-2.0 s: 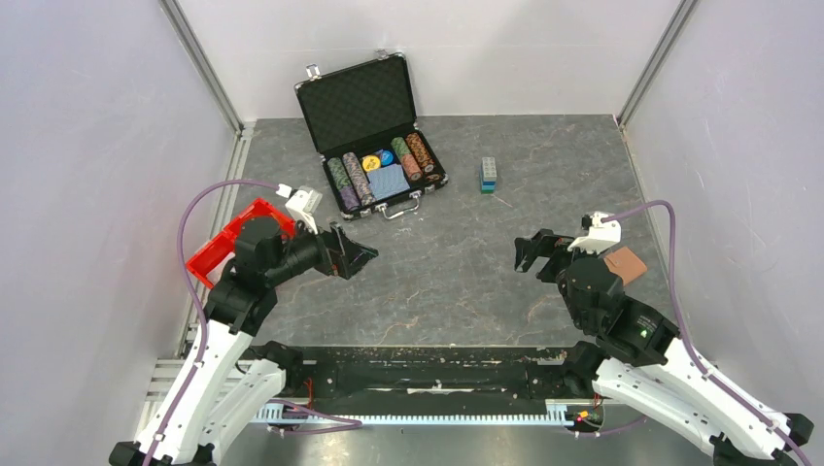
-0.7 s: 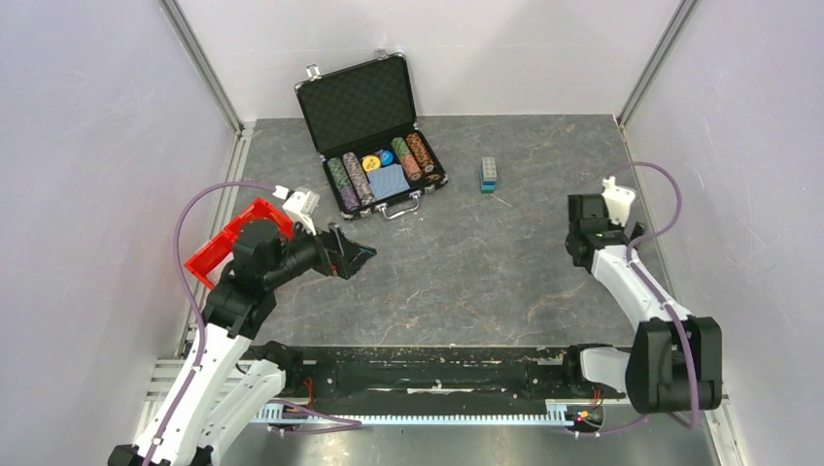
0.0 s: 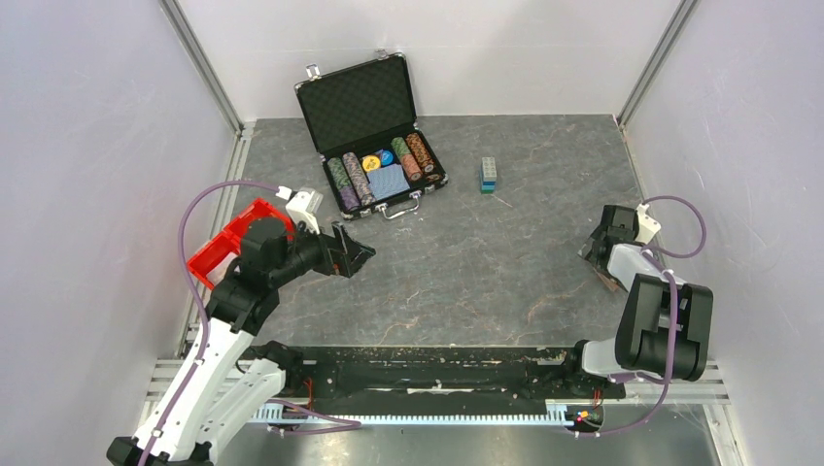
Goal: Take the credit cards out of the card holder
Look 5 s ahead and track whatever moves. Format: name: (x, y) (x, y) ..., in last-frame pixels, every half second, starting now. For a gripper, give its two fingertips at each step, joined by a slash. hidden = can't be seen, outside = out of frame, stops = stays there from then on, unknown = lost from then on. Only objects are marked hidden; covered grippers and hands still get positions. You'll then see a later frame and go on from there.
brown leather card holder: (614, 268) (613, 266) (559, 261) (486, 289) (467, 306) (466, 308) (465, 308) (461, 313) stops
robot's left gripper: (346, 242)/(373, 249) (343, 241)/(371, 247) (336, 241)/(365, 246) (331, 243)/(361, 246) (328, 245)/(359, 247) (356, 269)/(383, 273) (391, 297)/(415, 299) (428, 315)/(449, 320) (445, 312)/(463, 315) (445, 313)/(457, 315) (449, 313)/(449, 313)
robot's right gripper: (595, 260)/(625, 282) (594, 260)/(619, 279) (539, 259)/(564, 267) (467, 301)/(491, 293) (454, 320)/(481, 306) (477, 306)/(493, 302) (468, 308)/(480, 304) (471, 308)/(471, 308) (469, 305)/(469, 305) (465, 311)/(465, 311) (466, 312)/(466, 312)

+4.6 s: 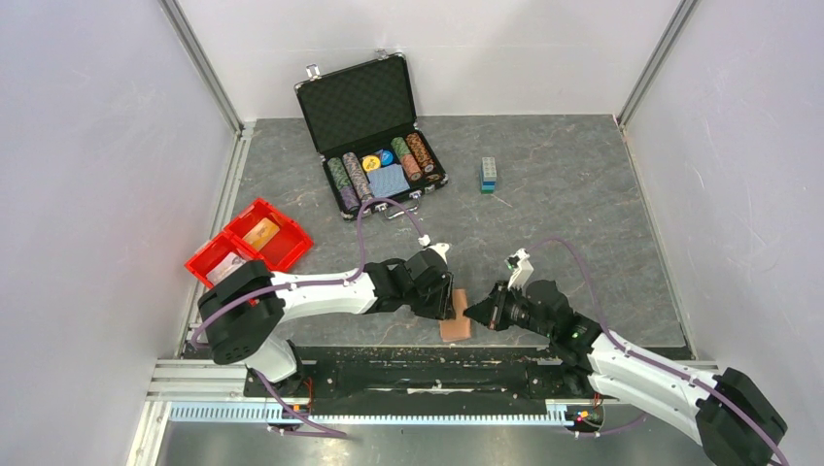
robot's left gripper: (445, 313)/(454, 315) (449, 312)/(449, 312) (439, 308)/(439, 308) (435, 314)/(435, 314) (441, 310)/(441, 310) (443, 308)/(443, 308) (431, 313)/(431, 313) (437, 309)/(437, 309) (436, 308)/(436, 308) (429, 310)/(429, 310) (412, 320)/(412, 320)
robot's right gripper: (465, 312)/(465, 312) (468, 311)/(468, 311) (475, 304)/(475, 304) (474, 292)/(491, 289) (459, 314)/(491, 304) (453, 322)/(485, 311) (458, 310)/(488, 301) (447, 319)/(478, 307) (448, 317)/(477, 307) (457, 311)/(481, 303) (478, 300)/(490, 298)

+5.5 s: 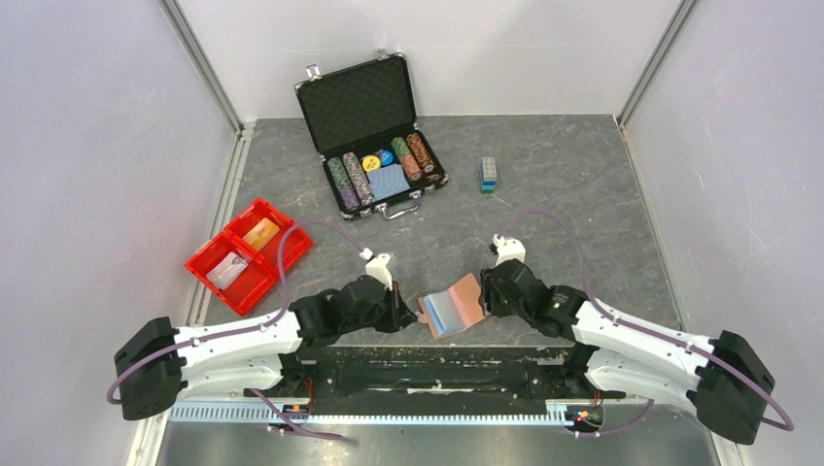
brown leather card holder: (453, 306) (456, 309) (454, 308) (450, 310) (446, 309) (441, 296) (440, 296) (437, 298) stops
robot's left gripper: (416, 317)/(416, 317) (429, 313)/(429, 313) (429, 312)/(429, 312) (423, 312)/(423, 312) (418, 314)/(418, 314) (410, 314)/(410, 314) (405, 316)/(405, 316) (399, 319)/(399, 319) (385, 305)/(386, 305) (404, 298)/(414, 296) (425, 296)/(434, 295)
robot's right gripper: (481, 299)/(495, 296) (446, 289)/(462, 283) (442, 311)/(464, 301) (438, 319)/(462, 307) (436, 322)/(459, 310) (446, 308)/(461, 302) (450, 299)/(463, 294) (468, 291)/(483, 287) (457, 282)/(471, 276) (450, 292)/(459, 288) (456, 304)/(460, 303)

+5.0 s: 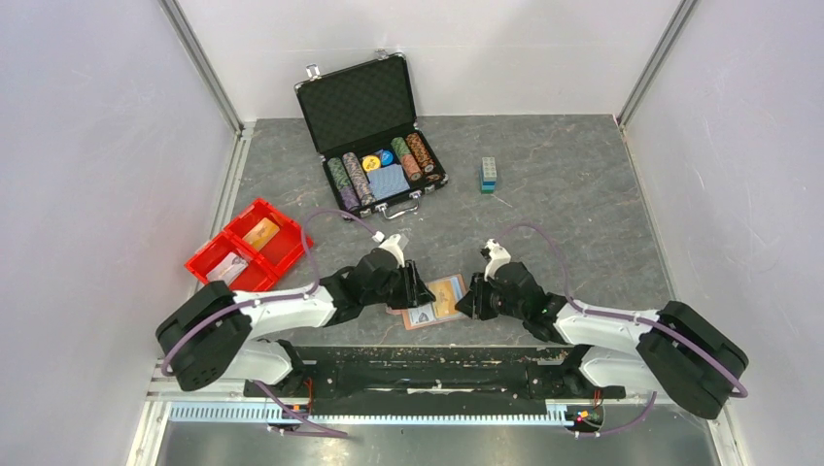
orange credit card: (444, 299) (444, 299) (444, 299) (443, 299) (442, 299) (439, 300) (433, 303) (425, 307) (430, 319) (432, 326) (438, 327)
robot's left gripper: (425, 298)/(434, 297) (427, 301)/(437, 301) (427, 302)/(437, 302) (434, 303)/(439, 303) (437, 305)/(438, 305) (435, 304)/(435, 304) (425, 308)/(425, 308) (414, 311)/(414, 311) (420, 323)/(420, 323) (422, 329)/(422, 329) (426, 328)/(426, 328)
robot's right gripper: (456, 306)/(461, 305) (458, 302)/(464, 301) (457, 301)/(460, 301) (458, 303)/(459, 303) (458, 303)/(458, 303) (459, 303)/(459, 303) (463, 305)/(463, 305) (459, 292)/(465, 288) (443, 299)/(451, 279) (442, 317)/(442, 296) (442, 311)/(442, 311)

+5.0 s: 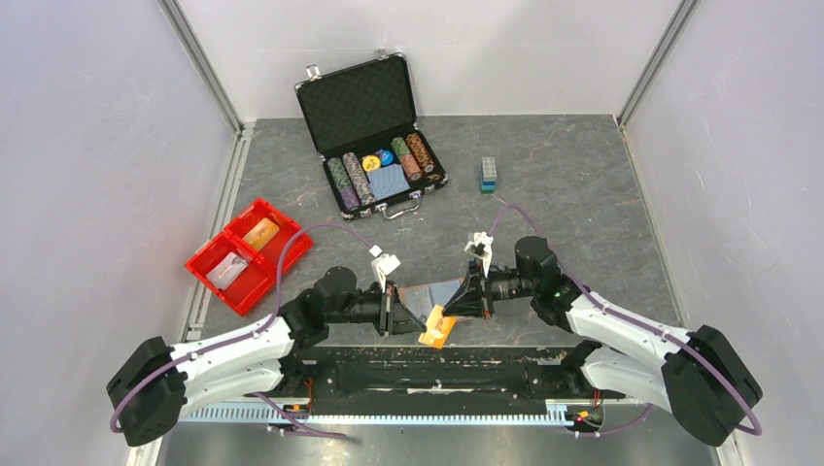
orange credit card: (438, 327) (437, 305) (437, 283) (440, 278) (442, 279) (402, 244) (319, 209) (265, 215) (258, 225) stops
robot's left gripper: (426, 328)/(426, 328) (418, 298)/(429, 306) (428, 287)/(431, 290) (422, 281)/(424, 282) (424, 283)/(424, 283) (396, 250)/(396, 250) (318, 205)/(318, 205) (258, 213)/(258, 213) (255, 220)/(255, 220) stops
robot's right gripper: (442, 311)/(442, 311) (440, 282)/(440, 282) (448, 269)/(448, 269) (454, 267)/(454, 267) (456, 268)/(456, 268) (459, 275)/(463, 271) (460, 275)/(476, 262) (467, 278)/(487, 260) (468, 277)/(490, 260) stops

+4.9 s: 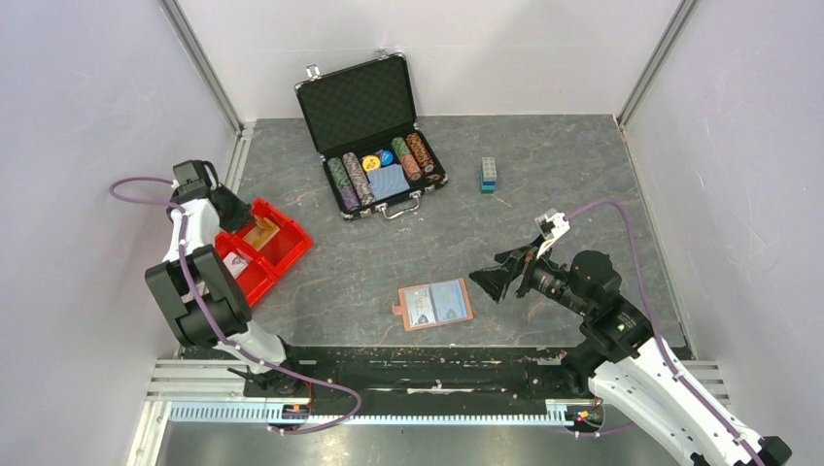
robot's left gripper: (254, 220)/(254, 220) (254, 221)/(254, 221) (246, 217)/(248, 214) (258, 209)/(264, 203) (347, 229)/(356, 226) (394, 302)/(401, 300) (413, 308)/(415, 308) (404, 316)/(404, 316) (408, 314)/(408, 314) (409, 311)/(409, 311) (414, 310)/(414, 310)
robot's right gripper: (470, 272)/(493, 256) (470, 272)/(494, 256) (470, 272)/(494, 255) (467, 273)/(492, 258) (468, 295)/(487, 287) (461, 307)/(467, 304) (440, 305)/(446, 302) (430, 307)/(436, 304) stops

